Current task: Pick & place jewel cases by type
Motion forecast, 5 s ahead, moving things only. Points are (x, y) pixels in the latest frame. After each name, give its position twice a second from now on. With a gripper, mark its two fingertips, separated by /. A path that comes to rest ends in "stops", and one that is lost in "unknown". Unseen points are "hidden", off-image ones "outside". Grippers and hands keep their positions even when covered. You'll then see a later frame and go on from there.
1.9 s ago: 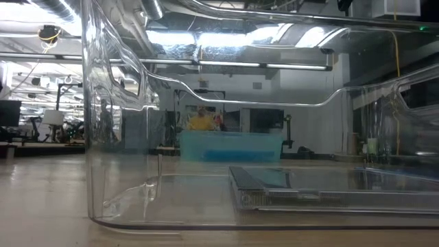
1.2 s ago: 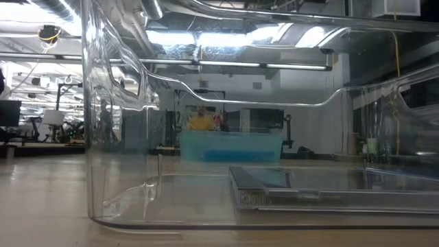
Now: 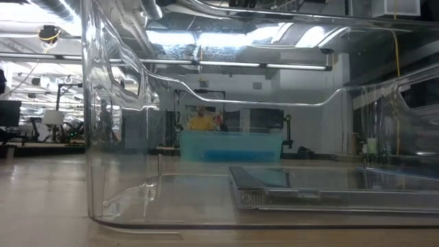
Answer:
clear jewel case with black spine: hidden hidden hidden hidden (319, 40) (327, 82) (332, 131) (331, 166) (331, 173) stops
robot's left gripper: outside outside outside outside outside outside outside outside outside (148, 6)/outside (164, 6)/outside
robot's right gripper: outside outside outside outside outside (331, 50)/(330, 56) (325, 71)/(321, 88) (326, 53)/(321, 74) (325, 70)/(323, 73) (436, 151)/(433, 153) (427, 170)/(426, 170)

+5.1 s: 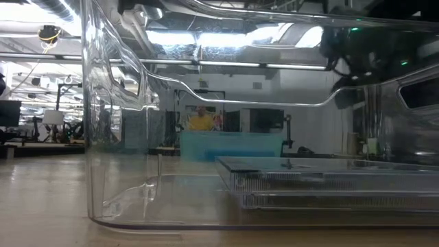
clear plastic bin: (264, 123) (264, 123) (264, 123) (264, 123) (257, 123) stops
robot's left gripper: (166, 7)/(169, 0) (173, 12)/(176, 5) (173, 16)/(176, 9) (173, 16)/(176, 10) (173, 16)/(176, 10) (177, 17)/(181, 11) (178, 17)/(182, 12) (173, 30)/(177, 25) (176, 89)/(181, 82) (182, 133)/(196, 116) (183, 151)/(201, 132)
robot's right gripper: (408, 168)/(407, 168) (370, 148)/(370, 148) outside outside (378, 180)/(378, 180) (299, 162)/(299, 162) (241, 151)/(241, 152) (269, 124)/(269, 124) (307, 163)/(307, 163) (285, 160)/(284, 160) (284, 171)/(284, 171)

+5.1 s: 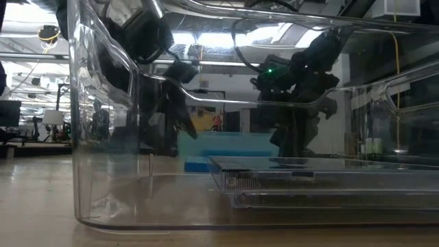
blue jewel case: (232, 167) (232, 161) (232, 156) (230, 146) (231, 135) (234, 99) (220, 64) (203, 32) (189, 4) hidden hidden
robot's left gripper: (177, 156)/(195, 139) (176, 169)/(194, 155) (199, 170)/(216, 152) (216, 156)/(228, 142) (234, 132)/(235, 130) (238, 92)/(238, 92) (221, 66)/(221, 66) (201, 2)/(201, 2) outside outside outside
robot's right gripper: (283, 170)/(283, 171) (277, 169)/(277, 169) (273, 168)/(272, 168) (270, 169)/(270, 169) (272, 171)/(272, 172) (288, 144)/(287, 144) (280, 73)/(280, 74) (282, 49)/(283, 49) (274, 34)/(274, 34) (277, 5)/(277, 5) outside

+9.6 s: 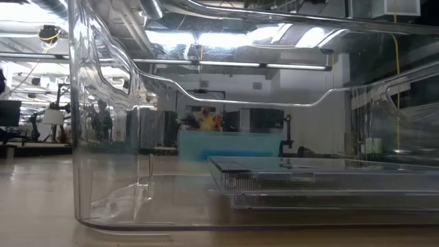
blue jewel case: hidden hidden hidden hidden hidden hidden hidden hidden (236, 118) (238, 128) (239, 128)
robot's right gripper: outside outside outside outside outside outside (243, 63)/(243, 65) (247, 99)/(247, 100) (245, 99)/(244, 100) (245, 111)/(244, 112) (246, 113)/(245, 113)

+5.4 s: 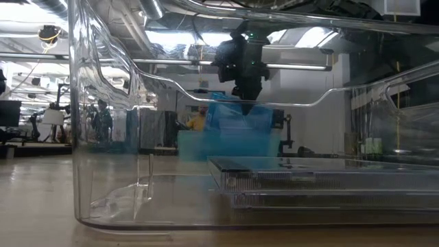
blue jewel case: (239, 128) (236, 128) (232, 129) (231, 129) (229, 136) (227, 143) stops
robot's right gripper: (246, 113)/(245, 113) (240, 108)/(240, 108) (236, 107)/(234, 107) (226, 104)/(225, 104) (219, 102)/(217, 100) (204, 91)/(201, 89) (216, 99)/(216, 99) (221, 110)/(221, 110) (222, 118)/(222, 118) (225, 129)/(225, 129) (225, 139)/(225, 139)

